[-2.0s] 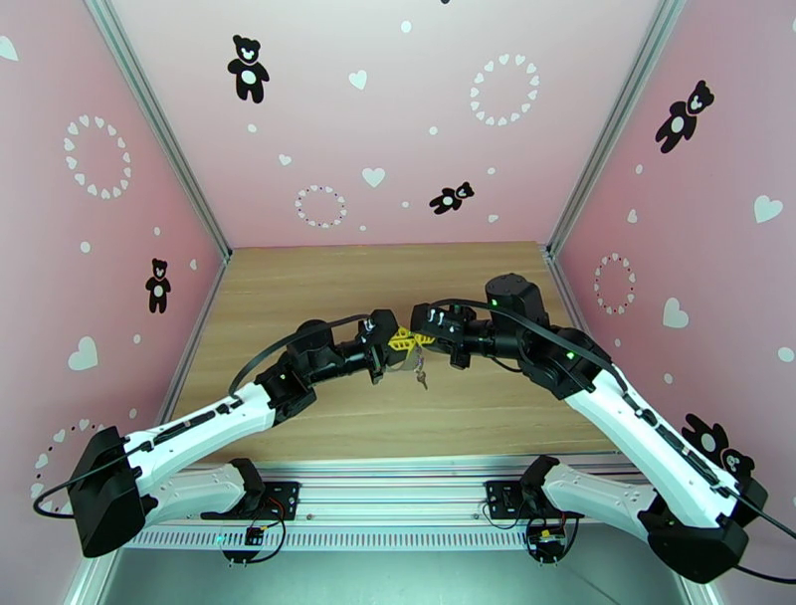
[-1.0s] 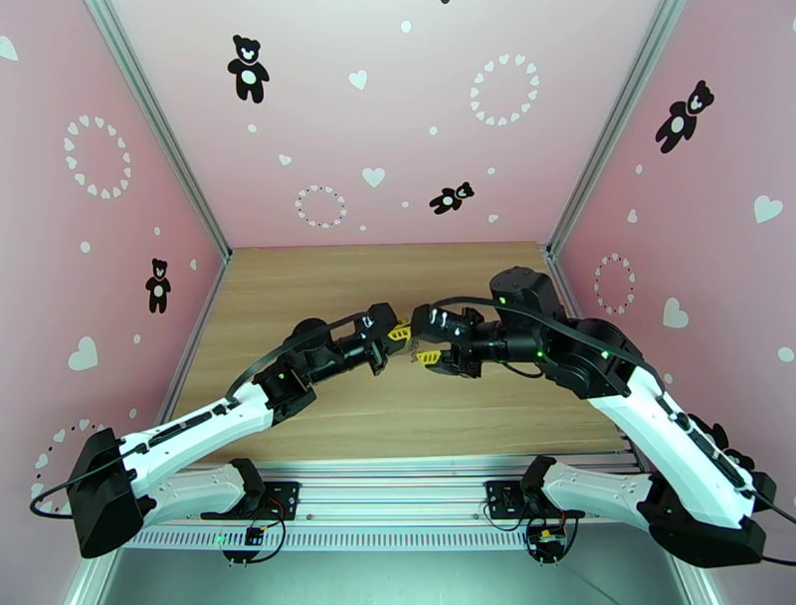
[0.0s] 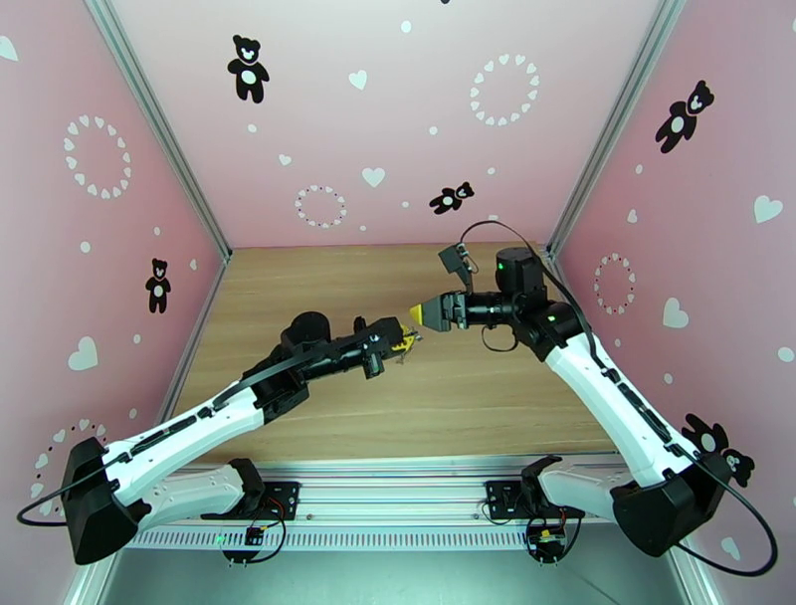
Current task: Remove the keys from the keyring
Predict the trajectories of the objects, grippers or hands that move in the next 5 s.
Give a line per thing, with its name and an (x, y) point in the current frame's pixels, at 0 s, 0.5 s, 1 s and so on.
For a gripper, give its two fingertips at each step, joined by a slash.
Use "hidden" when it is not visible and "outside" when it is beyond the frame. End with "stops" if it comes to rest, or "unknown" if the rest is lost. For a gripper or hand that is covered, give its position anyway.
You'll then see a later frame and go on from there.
grey key holder plate with rings: (392, 346) (391, 342) (389, 339) (383, 339) (366, 365) (365, 377) stops
small silver key: (400, 360) hidden hidden (379, 362) (350, 398) (347, 403) (366, 405) stops
left gripper: (415, 339)/(413, 335) (415, 336)/(414, 332) (415, 334)/(414, 330) (411, 326)/(410, 323) (397, 350)/(395, 345) (395, 361)/(394, 356) stops
right gripper: (409, 311)/(412, 309) (410, 323)/(414, 314) (412, 335)/(417, 320) (423, 344)/(435, 318) (420, 354)/(439, 327) (405, 357)/(423, 331) (401, 358)/(416, 331) (401, 357)/(415, 331) stops

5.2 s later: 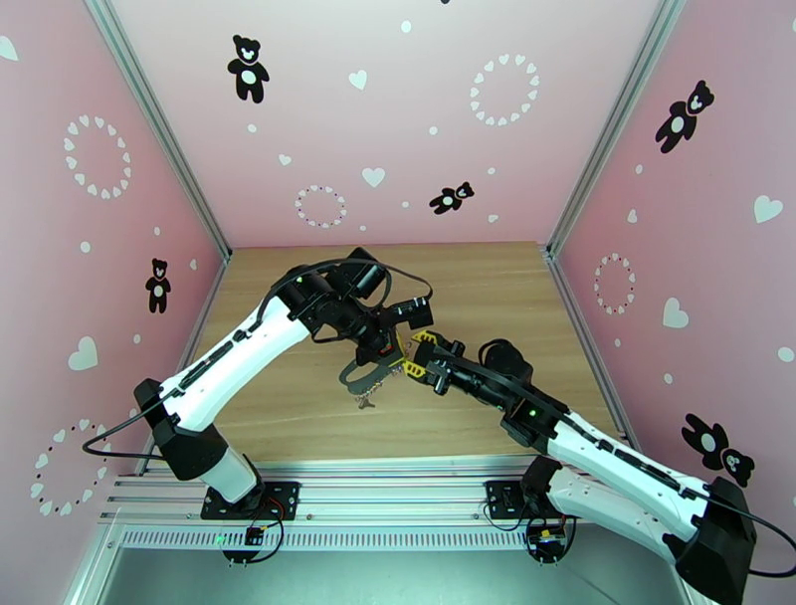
right gripper: (402, 362)/(412, 336) (404, 356)/(415, 329) (405, 354)/(415, 327) (405, 347)/(410, 334) (407, 339)/(408, 336) (413, 335)/(414, 331) (415, 349)/(420, 337) (410, 365)/(421, 339) (405, 362)/(415, 333) (405, 357)/(416, 329) (408, 350)/(419, 327)

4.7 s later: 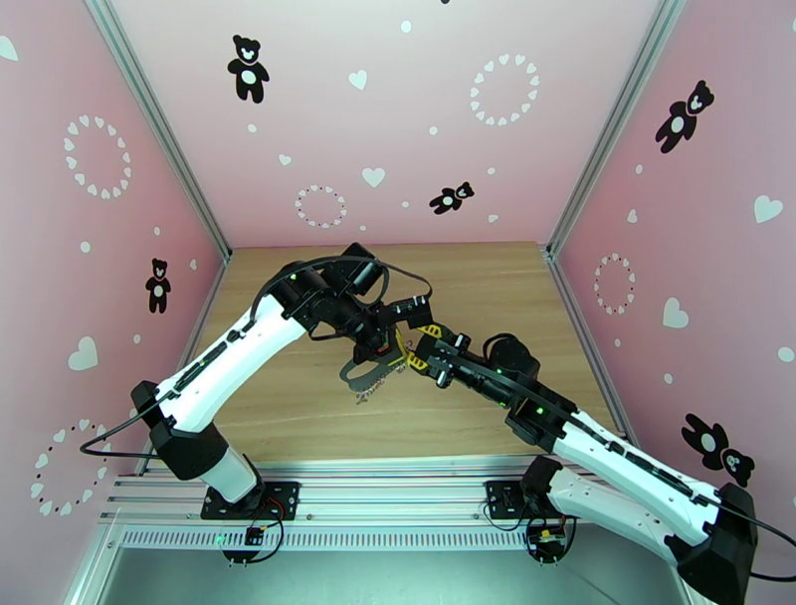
grey key holder plate with rings: (373, 371) (373, 371) (374, 370) (375, 369) (384, 364) (404, 354) (411, 363) (422, 365) (421, 364) (415, 364) (414, 364)
small silver key: (362, 400) (361, 400) (361, 399) (364, 396) (380, 387) (423, 370) (418, 384) (428, 385) (421, 388) (411, 390) (411, 387)
left gripper: (405, 356)/(404, 351) (405, 356)/(404, 351) (405, 355)/(404, 350) (407, 355)/(406, 350) (407, 357)/(403, 347) (401, 367)/(391, 338) (414, 357)/(400, 334) (423, 353)/(406, 332) (423, 355)/(409, 333) (420, 358)/(409, 338) (418, 359)/(408, 344)
right gripper: (407, 355)/(418, 327) (409, 347)/(419, 327) (408, 342)/(412, 334) (408, 340)/(409, 336) (410, 338)/(411, 335) (414, 339)/(415, 335) (419, 346)/(419, 342) (423, 349)/(423, 346) stops

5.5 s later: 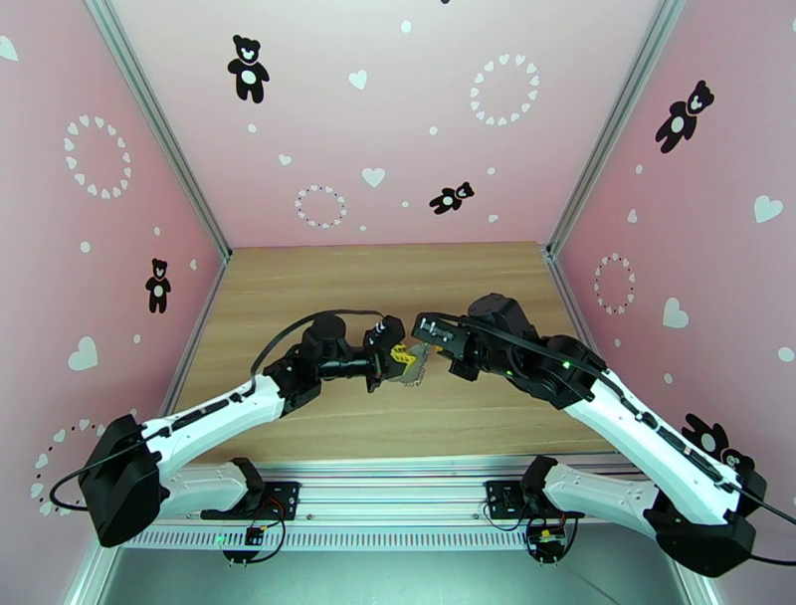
grey key holder plate with rings: (412, 363) (415, 359) (418, 354) (415, 357) (410, 360) (406, 341) (406, 329) (412, 340) (394, 331) (391, 328) (404, 331)
small silver key: (410, 383) (408, 380) (405, 377) (405, 386) (405, 400) hidden hidden (414, 375) hidden hidden hidden
left gripper: (415, 360)/(408, 350) (405, 357)/(394, 343) (394, 355)/(380, 336) (402, 352)/(384, 333) (418, 347)/(397, 329) (413, 335)/(391, 319) (409, 326)/(386, 311) (408, 333)/(387, 313) (411, 334)/(393, 313) (406, 331)/(390, 310) (407, 327)/(388, 308)
right gripper: (428, 346)/(428, 342) (430, 343)/(430, 339) (432, 340)/(432, 336) (425, 336)/(424, 333) (413, 332)/(412, 328) (410, 325)/(409, 321) (406, 318)/(406, 314) (403, 314)/(403, 310) stops

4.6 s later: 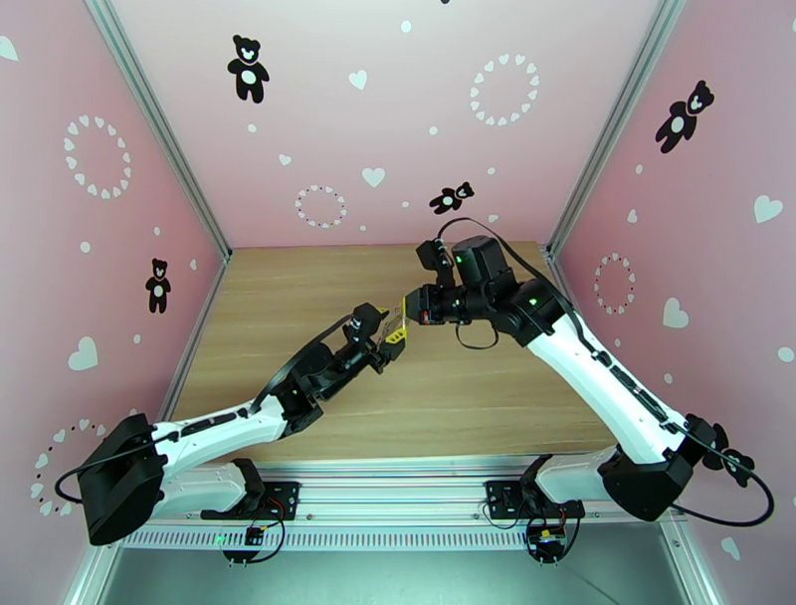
grey key holder plate with rings: (391, 327) (408, 332) (406, 337) (406, 338) (408, 338) (409, 337) (414, 342) stops
left gripper: (405, 330)/(389, 310) (408, 326)/(388, 307) (405, 323)/(396, 310) (405, 321)/(401, 312) (407, 320)/(403, 314) (408, 320)/(405, 316) (413, 329)/(410, 325) stops
right gripper: (403, 310)/(403, 306) (402, 312)/(402, 309) (404, 313)/(404, 310) (405, 315)/(405, 312) (407, 318)/(407, 315) (408, 321)/(408, 317) (412, 324)/(413, 320) stops

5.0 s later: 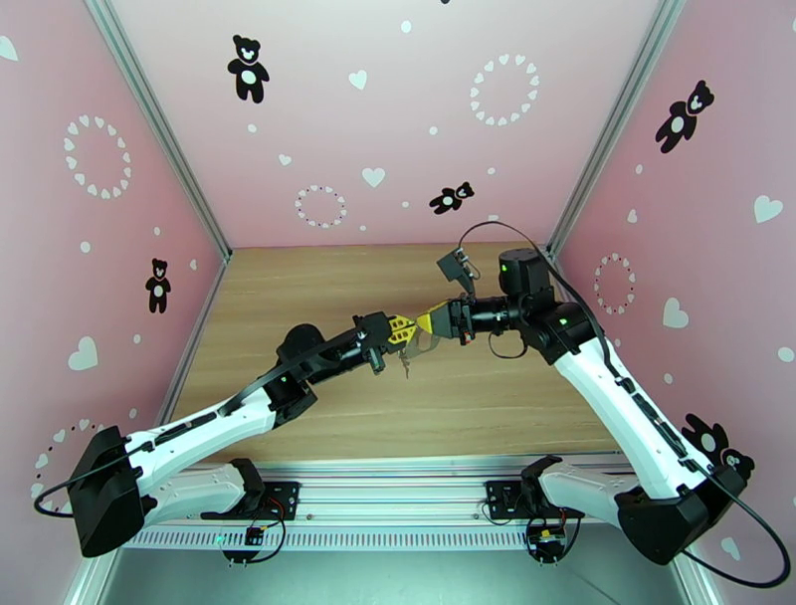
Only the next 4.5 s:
small silver key: (407, 370) (408, 373) (408, 376) (409, 378) (407, 370) (403, 367) (406, 380) (415, 388) (414, 379) (412, 389)
left gripper: (417, 326)/(415, 324) (418, 327)/(417, 325) (420, 329)/(419, 325) (422, 330)/(420, 326) (423, 331)/(421, 327) (422, 333)/(416, 320) (419, 341)/(412, 319) (419, 344)/(414, 323) (422, 336)/(418, 327) (420, 335)/(418, 330)

